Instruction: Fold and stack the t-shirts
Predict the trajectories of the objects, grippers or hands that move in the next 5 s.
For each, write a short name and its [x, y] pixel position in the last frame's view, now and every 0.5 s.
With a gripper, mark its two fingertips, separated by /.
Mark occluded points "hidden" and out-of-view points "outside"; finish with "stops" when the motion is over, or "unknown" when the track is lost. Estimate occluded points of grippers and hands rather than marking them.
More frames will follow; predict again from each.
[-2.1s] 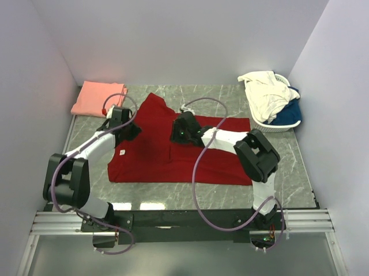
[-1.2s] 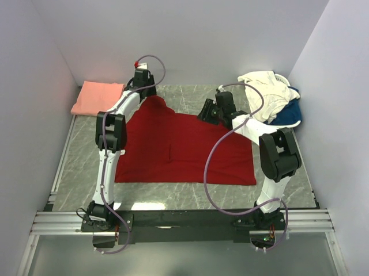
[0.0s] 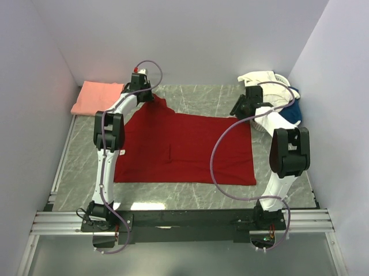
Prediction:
robot's left gripper: [153, 98]/[153, 98] [154, 89]/[154, 89] [148, 87]/[156, 85] [149, 99]/[158, 97] [155, 100]/[156, 100] [146, 94]/[154, 93] [147, 100]/[157, 99] [153, 100]/[153, 100] [151, 104]/[151, 104] [148, 104]/[148, 104] [144, 98]/[144, 98]
robot's right gripper: [231, 114]/[237, 118] [238, 117]/[245, 121] [240, 116]/[247, 119] [240, 119]/[247, 122] [240, 119]/[247, 122] [239, 119]/[246, 122] [236, 118]/[243, 121] [235, 118]/[242, 122] [237, 119]/[245, 122] [236, 118]/[242, 121] [239, 119]/[239, 119]

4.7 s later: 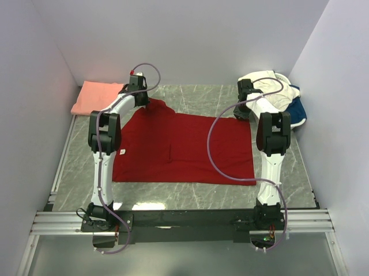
red t-shirt: [179, 147] [179, 147] [179, 147] [179, 151] [180, 157] stops
robot's left gripper: [146, 103]/[146, 103] [143, 94]/[143, 94] [142, 98]/[142, 98] [135, 119]/[135, 119] [131, 135]/[131, 135] [127, 138]/[127, 138] [127, 147]/[127, 147] [128, 151]/[128, 151] [130, 157]/[131, 157] [127, 161]/[133, 155] [141, 159]/[144, 156]
robot's right gripper: [239, 119]/[239, 119] [240, 118]/[240, 118] [242, 119]/[242, 119] [243, 127]/[243, 127] [241, 141]/[241, 141] [242, 142]/[242, 142] [245, 148]/[246, 149] [245, 145]/[250, 149] [240, 156]/[244, 160] [225, 140]/[230, 143] [175, 134]/[180, 134]

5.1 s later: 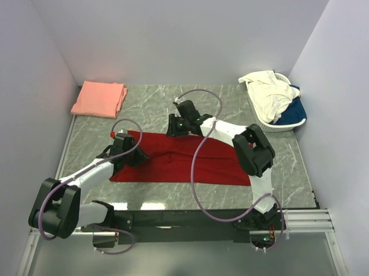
robot's left gripper: [144, 159]/[148, 157] [143, 162]/[146, 160] [141, 154]/[144, 152] [131, 149]/[135, 147] [135, 146]/[138, 143] [138, 147]/[141, 145] [139, 158]/[141, 156] [132, 149]/[136, 146] [134, 152]/[136, 151] [135, 156]/[135, 156] [137, 155]/[137, 155]
robot's right gripper: [167, 136]/[172, 135] [157, 140]/[163, 139] [154, 143]/[158, 142] [160, 148]/[160, 148] [162, 163]/[162, 163] [165, 164]/[165, 164] [166, 165]/[166, 165] [167, 164]/[167, 164] [167, 163]/[167, 163] [169, 163]/[169, 163] [167, 162]/[172, 161]

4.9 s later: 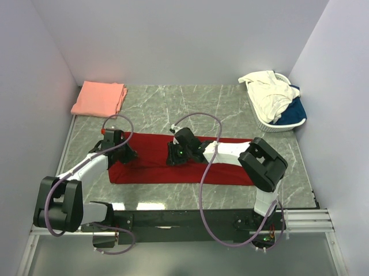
robot's left gripper: [137, 155]/[137, 155] [137, 155]/[137, 155] [139, 162]/[139, 162] [140, 176]/[140, 176] [136, 161]/[136, 161] [139, 152]/[139, 152] [141, 149]/[141, 148] [142, 153]/[143, 153] [141, 158]/[141, 158] [140, 167]/[140, 167] [138, 166]/[138, 165]
robot's right gripper: [167, 163]/[170, 162] [171, 152]/[177, 152] [163, 145]/[169, 145] [157, 146]/[163, 145] [159, 158]/[164, 157] [165, 165]/[168, 165] [165, 175]/[168, 174] [165, 175]/[168, 174] [166, 174]/[168, 173] [165, 171]/[168, 170] [148, 152]/[153, 150]

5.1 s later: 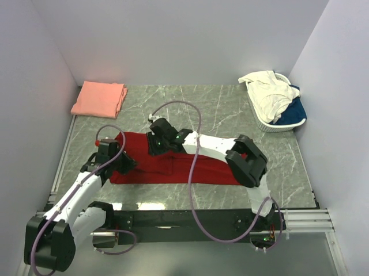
red t-shirt: [180, 160] [180, 160] [180, 160] [181, 159] [185, 154] [184, 157] [181, 150] stops
robot's left gripper: [137, 163]/[137, 163] [134, 154]/[135, 154] [135, 154]/[135, 154] [139, 162]/[139, 162] [144, 148]/[144, 148] [158, 123]/[158, 123] [169, 108]/[171, 107] [170, 105]/[176, 101] [160, 100]/[166, 96] [160, 135]/[162, 134] [167, 141]/[169, 140]
robot's right gripper: [149, 154]/[153, 152] [147, 170]/[151, 168] [147, 176]/[151, 174] [192, 144]/[197, 144] [208, 150]/[213, 151] [197, 173]/[201, 175] [177, 162]/[182, 163] [186, 157]/[193, 158] [193, 168]/[200, 168] [191, 176]/[199, 176] [192, 180]/[199, 180]

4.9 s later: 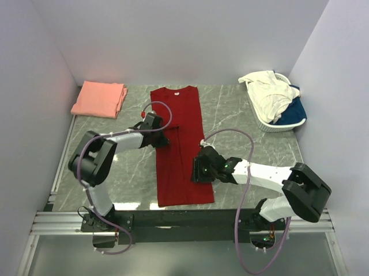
red t-shirt: [180, 148] [180, 143] [179, 141] [179, 141] [179, 141] [179, 141] [179, 142] [178, 146] [178, 144] [178, 134] [177, 128]
robot's left gripper: [166, 143]/[168, 143] [166, 132]/[168, 131] [154, 134]/[159, 132] [148, 172]/[151, 170] [152, 188]/[156, 186] [155, 193]/[158, 191] [157, 193]/[157, 193] [152, 199]/[152, 199] [155, 191]/[155, 191] [158, 163]/[158, 163] [158, 137]/[158, 137]
robot's right gripper: [191, 179]/[199, 179] [191, 171]/[199, 172] [194, 169]/[201, 170] [203, 185]/[211, 186] [204, 189]/[211, 190] [205, 190]/[210, 191] [207, 191]/[207, 191] [209, 195]/[209, 195] [208, 194]/[208, 194] [201, 156]/[201, 156] [196, 135]/[196, 135]

